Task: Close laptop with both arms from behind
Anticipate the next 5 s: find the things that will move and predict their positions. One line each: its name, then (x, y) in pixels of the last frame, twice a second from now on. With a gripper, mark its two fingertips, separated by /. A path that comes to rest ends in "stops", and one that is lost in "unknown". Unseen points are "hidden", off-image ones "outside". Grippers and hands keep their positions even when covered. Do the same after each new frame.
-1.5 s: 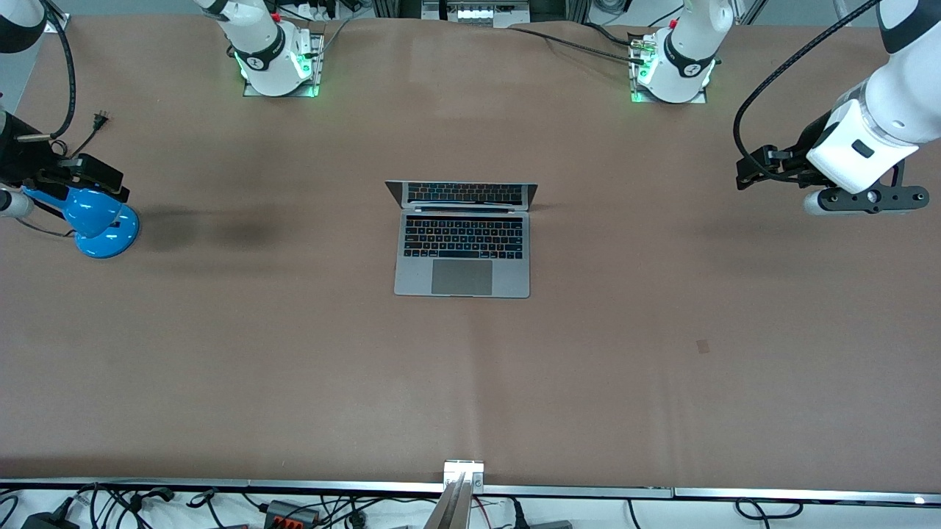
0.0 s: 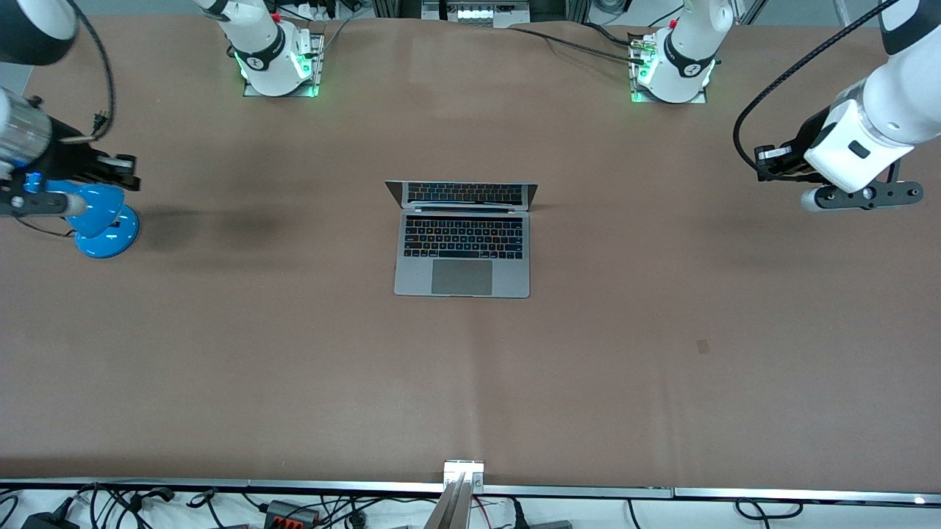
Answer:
robot's left gripper: (757, 177)/(767, 176) (649, 175)/(649, 175) (557, 159)/(557, 159) (524, 163)/(524, 163) (514, 177)/(515, 177) (520, 208)/(520, 208) (520, 239)/(520, 239) (516, 251)/(517, 251) (511, 261)/(512, 261) (520, 268)/(520, 268) (570, 258)/(570, 258)
robot's right gripper: (136, 186)/(136, 186) (228, 186)/(228, 186) (327, 163)/(327, 163) (386, 160)/(386, 160) (406, 182)/(407, 182) (412, 209)/(412, 209) (411, 241)/(412, 241) (405, 262)/(406, 262) (408, 269)/(408, 269) (408, 270)/(409, 270) (369, 290)/(370, 290)

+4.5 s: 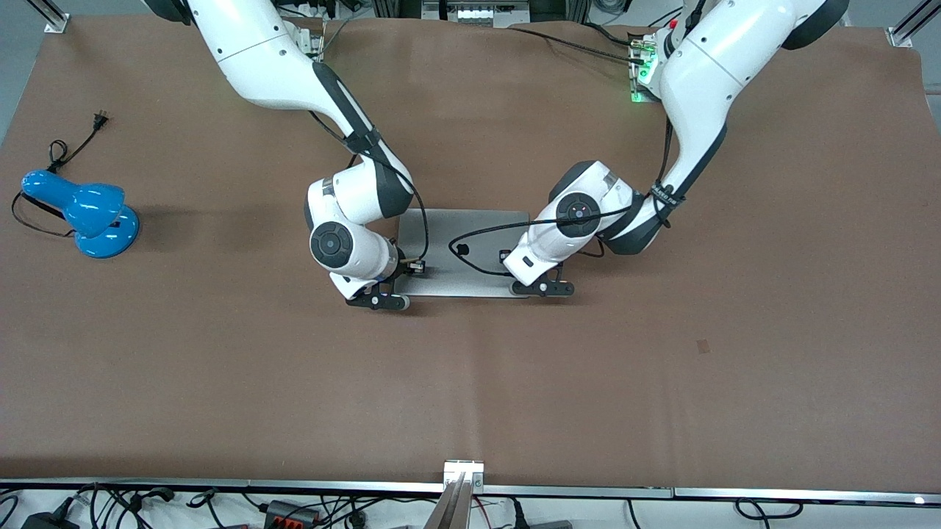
robot's left gripper: (518, 267)/(518, 267) (566, 260)/(566, 260) (634, 232)/(635, 232) (740, 200)/(742, 200) (758, 194)/(788, 193) (765, 194)/(821, 192) (754, 175)/(810, 176) (770, 166)/(826, 166) (757, 176)/(812, 176) (726, 194)/(783, 195) (724, 196)/(781, 197)
robot's right gripper: (408, 270)/(409, 270) (377, 289)/(377, 289) (291, 290)/(301, 291) (199, 277)/(247, 282) (134, 277)/(187, 286) (44, 265)/(100, 269) (55, 235)/(111, 239) (63, 203)/(119, 205) stops

